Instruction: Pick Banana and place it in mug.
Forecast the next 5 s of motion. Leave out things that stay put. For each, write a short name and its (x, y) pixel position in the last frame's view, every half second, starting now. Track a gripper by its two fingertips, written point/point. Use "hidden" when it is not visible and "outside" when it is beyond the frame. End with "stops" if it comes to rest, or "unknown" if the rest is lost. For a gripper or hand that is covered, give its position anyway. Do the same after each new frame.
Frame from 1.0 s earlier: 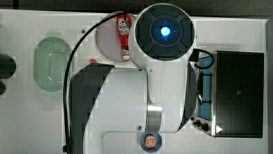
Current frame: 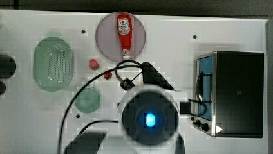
yellow peeled banana: hidden (140, 91) (140, 91) (141, 91) (141, 91) (142, 90) (144, 90) (146, 96) hidden (76, 109) (71, 105)
robot gripper: (130, 88)/(151, 106) (137, 79)/(150, 94) (139, 84)/(157, 94) (138, 86)/(152, 93) (137, 89)/(148, 92) (139, 88)/(148, 91) (141, 88)/(150, 92) (143, 93)/(155, 98) (109, 107)/(122, 111) (75, 106)/(87, 111) (67, 103)/(77, 107)

